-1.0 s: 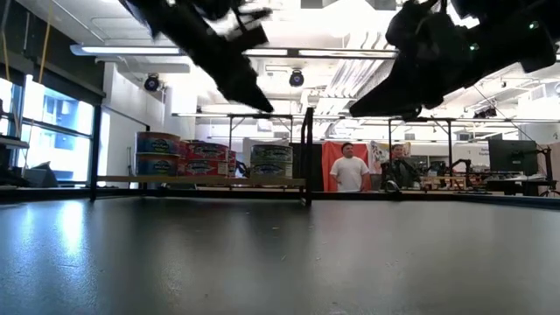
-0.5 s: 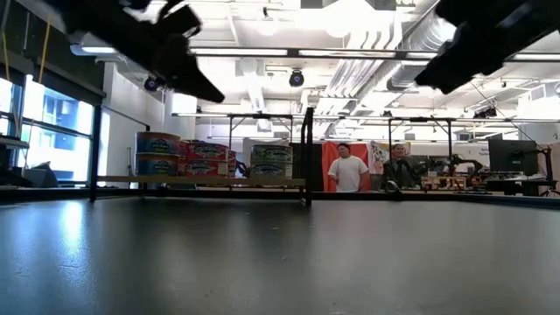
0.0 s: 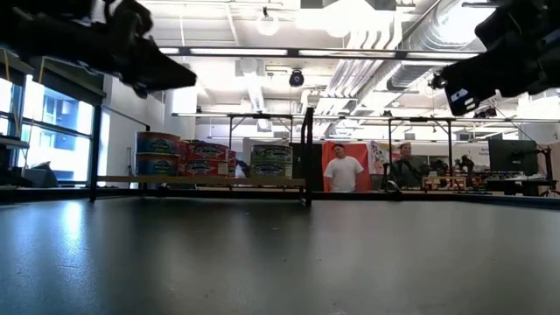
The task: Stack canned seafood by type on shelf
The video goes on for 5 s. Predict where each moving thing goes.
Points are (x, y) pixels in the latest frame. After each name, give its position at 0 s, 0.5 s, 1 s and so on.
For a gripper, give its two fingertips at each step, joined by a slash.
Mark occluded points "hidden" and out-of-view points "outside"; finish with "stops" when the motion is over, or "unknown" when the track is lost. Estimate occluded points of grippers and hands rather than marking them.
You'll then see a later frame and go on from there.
left gripper: (194, 84)/(196, 77) (167, 72)/(167, 63) (142, 63)/(140, 54) (143, 70)/(142, 63) (145, 77)/(144, 72) (145, 80)/(144, 75) stops
right gripper: (443, 78)/(441, 73) (446, 86)/(444, 81) (448, 95)/(446, 91) (455, 111)/(453, 107) (461, 127)/(459, 123) (452, 119)/(450, 115) (442, 86)/(440, 83) (461, 36)/(460, 31) (453, 51)/(452, 47) (447, 68)/(446, 65) (446, 77)/(445, 73)

